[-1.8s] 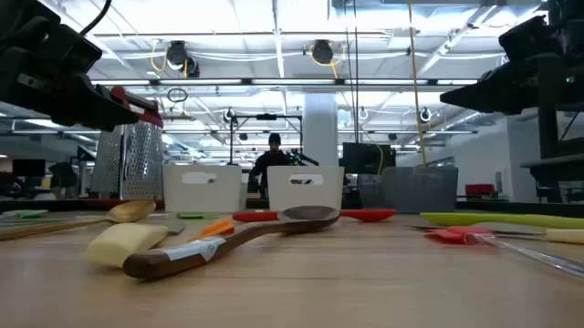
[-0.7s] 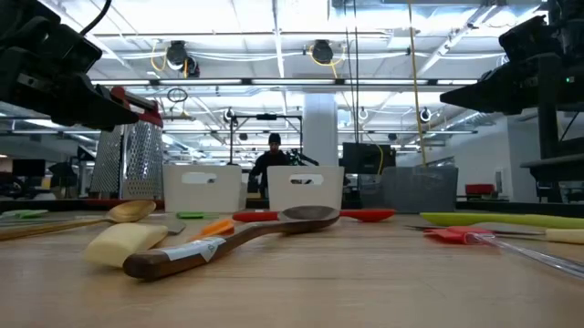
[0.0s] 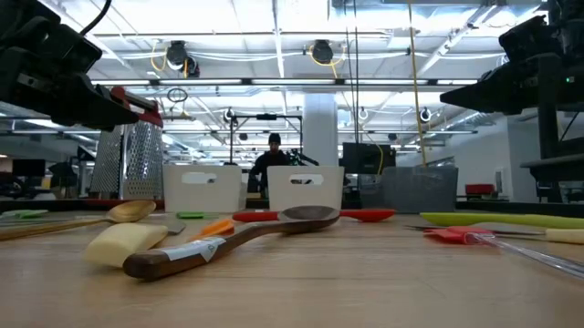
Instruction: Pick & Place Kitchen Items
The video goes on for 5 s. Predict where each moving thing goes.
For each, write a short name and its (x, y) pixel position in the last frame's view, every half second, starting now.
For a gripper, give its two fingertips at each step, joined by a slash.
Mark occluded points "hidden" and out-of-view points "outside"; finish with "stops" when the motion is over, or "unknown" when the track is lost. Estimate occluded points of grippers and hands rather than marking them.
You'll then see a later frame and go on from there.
robot's left gripper: (138, 120)/(136, 119) (138, 120)/(136, 119) (145, 111)/(143, 110) (141, 94)/(138, 92) stops
robot's right gripper: (443, 122)/(443, 122) (443, 121)/(443, 121) (441, 72)/(441, 72) (443, 58)/(443, 58) (449, 34)/(449, 35) (429, 65)/(429, 65) (482, 110)/(482, 110) (564, 125)/(564, 125) (559, 123)/(571, 127) (558, 147)/(577, 150) (569, 197)/outside

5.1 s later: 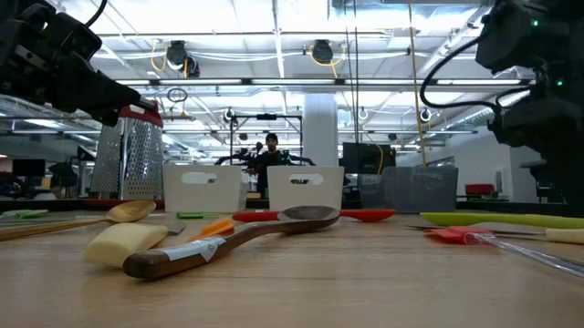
yellow silicone brush with clear handle: hidden hidden hidden hidden (557, 215) (552, 214) (548, 213) (536, 204) (511, 173) (427, 83) hidden
robot's right gripper: (574, 205)/outside outside outside outside (561, 220)/(563, 220) (559, 219)/(559, 219) (551, 217)/(551, 217) (539, 202)/(539, 203) (504, 174)/(504, 174) (417, 83)/(417, 83) outside

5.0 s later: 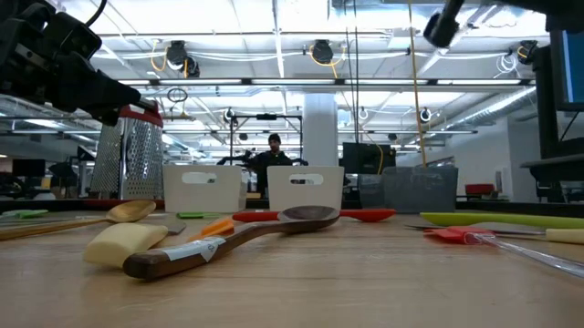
yellow silicone brush with clear handle: hidden hidden (386, 12) (382, 62) (393, 102) (401, 133) (401, 148) (401, 162) (402, 165) (403, 168) hidden
robot's right gripper: outside outside (385, 8)/(385, 8) (384, 60)/(384, 60) (393, 99)/(393, 99) (401, 130)/(401, 130) (401, 150)/(401, 150) (401, 160)/(401, 160) (399, 163)/(399, 163) (402, 166)/(402, 166) (400, 165)/(403, 167)

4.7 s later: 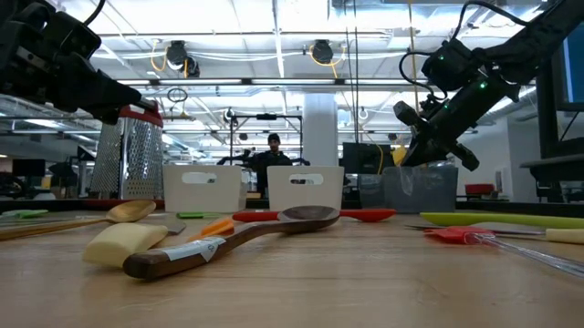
robot's left gripper: (141, 98)/(138, 96) (141, 98)/(138, 96) (141, 98)/(138, 96) (141, 98)/(138, 96) (141, 98)/(138, 96) (141, 98)/(138, 96) (141, 94)/(139, 93) (144, 84)/(141, 82) (138, 71)/(136, 69) (100, 96)/(100, 94) (140, 73)/(140, 69)
robot's right gripper: (401, 166)/(403, 167) (393, 153)/(395, 155) (377, 105)/(377, 105) (384, 59)/(384, 59) (389, 47)/(389, 47) (398, 54)/(398, 54) (427, 42)/(427, 42) (444, 63)/(444, 63) (451, 74)/(451, 74) stops

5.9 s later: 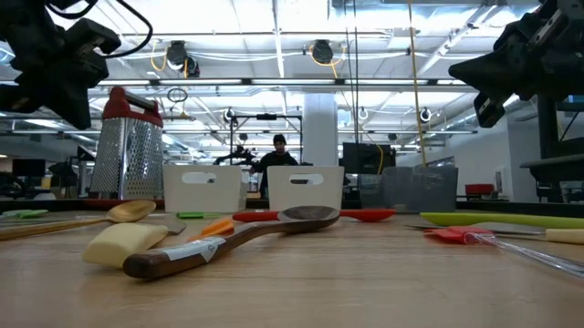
robot's left gripper: (85, 130)/(88, 128) (81, 132)/(87, 128) (82, 137)/(105, 120) (79, 151)/(107, 133) outside/(24, 177) outside/(14, 198) outside/(4, 218) outside/(17, 228) outside/(17, 228) outside/(18, 228) (1, 224)/(9, 225)

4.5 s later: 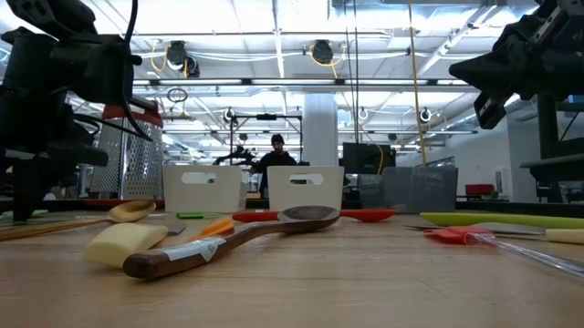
robot's left gripper: outside/(18, 228) (1, 224)/(9, 225) (0, 221)/(1, 221) (2, 219)/(3, 220) (17, 211)/(19, 211) (30, 209)/(34, 209) (44, 205)/(53, 205) (27, 210)/(64, 215) (17, 210)/(60, 216) (9, 210)/(52, 215) outside/(40, 226)

